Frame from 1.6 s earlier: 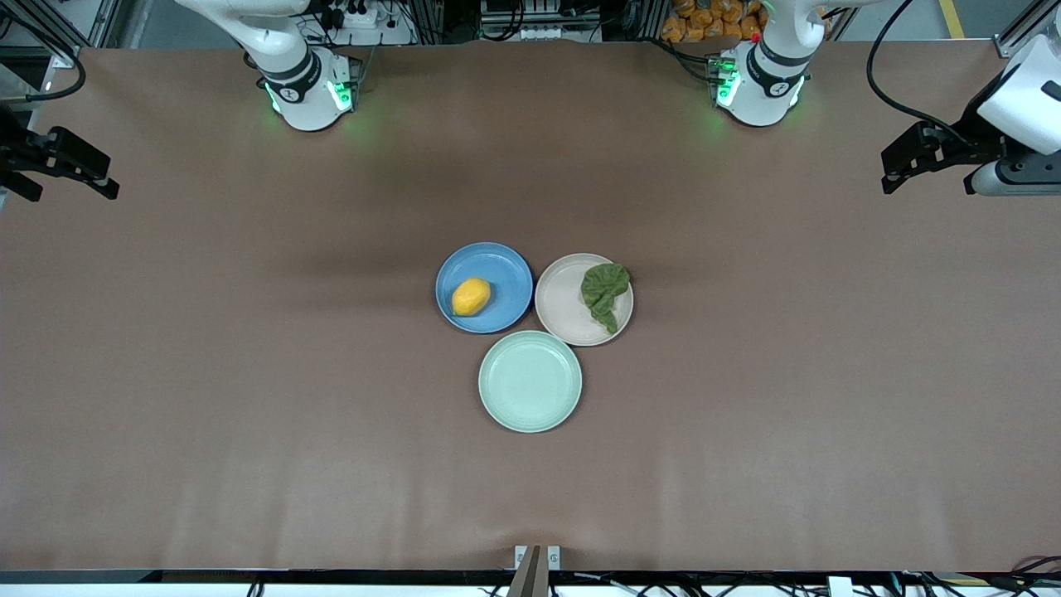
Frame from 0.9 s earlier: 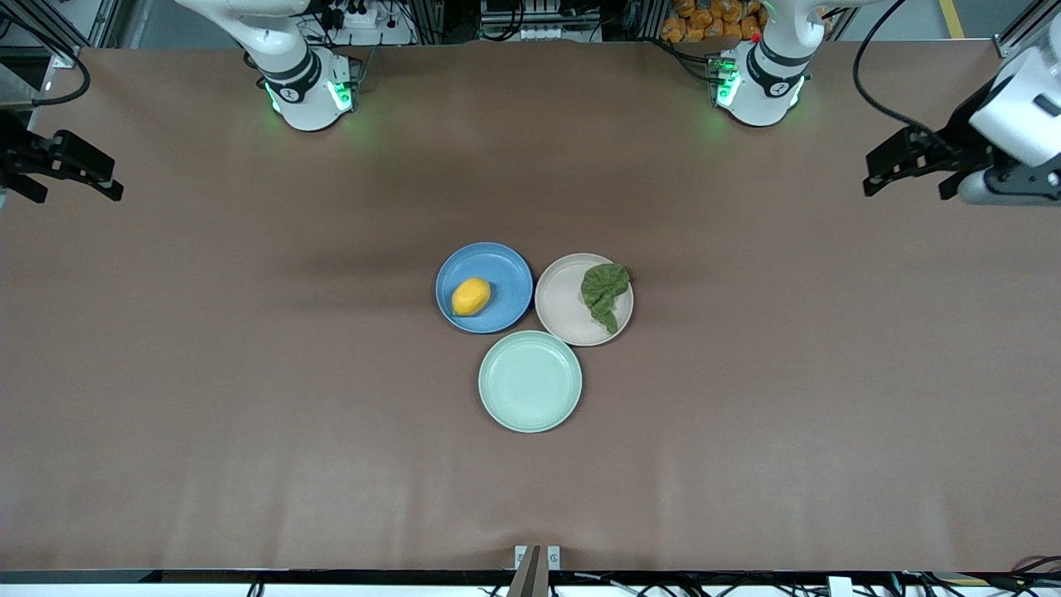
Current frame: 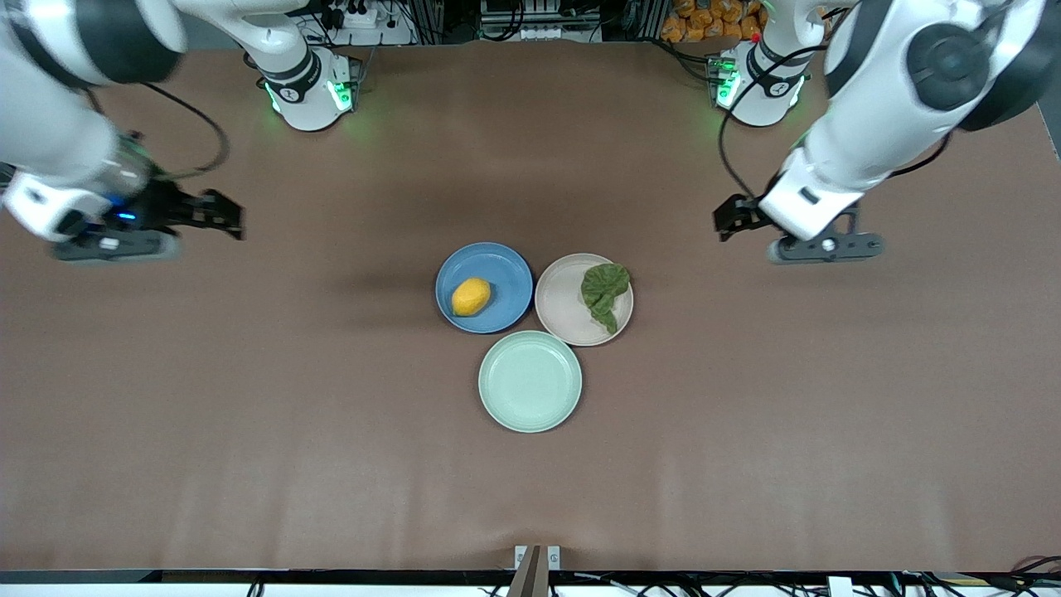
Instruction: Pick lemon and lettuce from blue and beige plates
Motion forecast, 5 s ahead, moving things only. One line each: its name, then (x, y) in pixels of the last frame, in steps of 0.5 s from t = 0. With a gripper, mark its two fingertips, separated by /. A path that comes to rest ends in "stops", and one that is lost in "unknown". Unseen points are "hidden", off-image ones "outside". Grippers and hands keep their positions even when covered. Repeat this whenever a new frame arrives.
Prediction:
yellow lemon: (471, 297) (471, 297) (471, 297) (471, 297) (471, 297) (468, 298) (451, 302) (431, 308) (359, 325) (284, 344) (240, 361)
green lettuce leaf: (605, 294) (605, 294) (605, 294) (605, 294) (605, 294) (606, 294) (609, 294) (613, 296) (636, 309) (728, 316) hidden
robot's left gripper: (724, 237)/(782, 234) (647, 253)/(699, 249) (605, 272)/(654, 275) (578, 286)/(623, 290) (571, 288)/(611, 291) (577, 293)/(614, 295) (587, 299)/(614, 300) (598, 305)/(599, 305) (617, 316)/(618, 316) (710, 320)/(711, 320) (804, 326)/(805, 326)
robot's right gripper: (179, 239)/(239, 234) (287, 255)/(341, 256) (384, 278)/(432, 285) (428, 288)/(471, 298) (446, 286)/(485, 302) (456, 289)/(486, 304) (459, 293)/(484, 306) (422, 298)/(447, 313) (349, 318)/(378, 330) (268, 341)/(300, 347) (220, 361)/(252, 362)

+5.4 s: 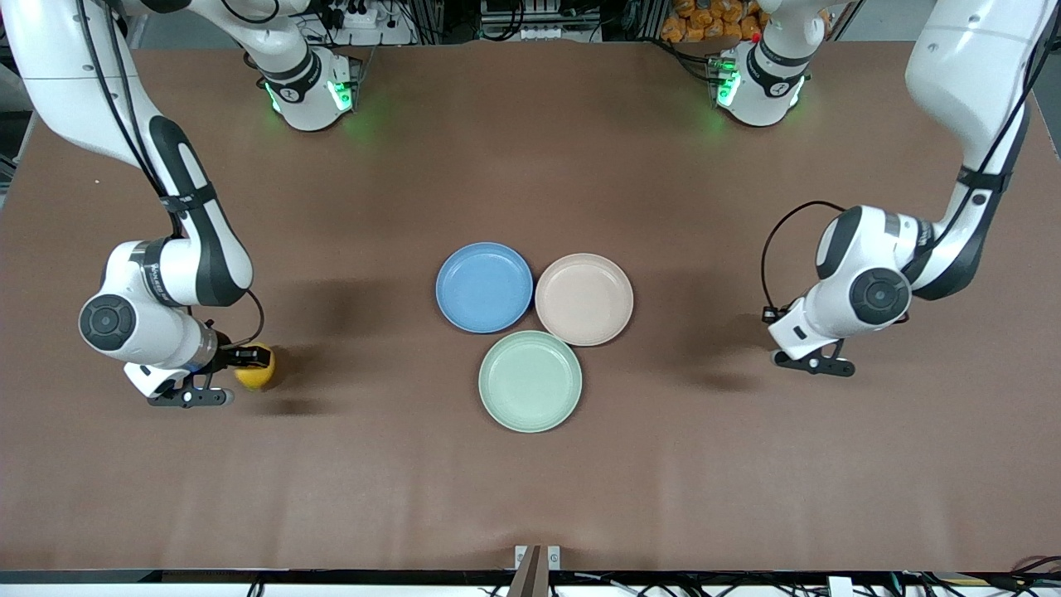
robot's left gripper: (783, 326)/(785, 326) (774, 337)/(799, 341) (818, 325)/(878, 330) (837, 281)/(908, 285) (848, 246)/(922, 249) (866, 231)/(942, 231) (861, 224)/(935, 226) (869, 220)/(942, 228) (868, 213)/(940, 221) (879, 213)/(950, 217) (878, 212)/(949, 214)
robot's right gripper: (228, 363)/(263, 362) (217, 352)/(263, 351) (210, 304)/(259, 301) (176, 278)/(231, 275) (122, 248)/(185, 242) (63, 210)/(132, 203) (20, 189)/(90, 185) outside/(71, 183) outside/(58, 193) stops

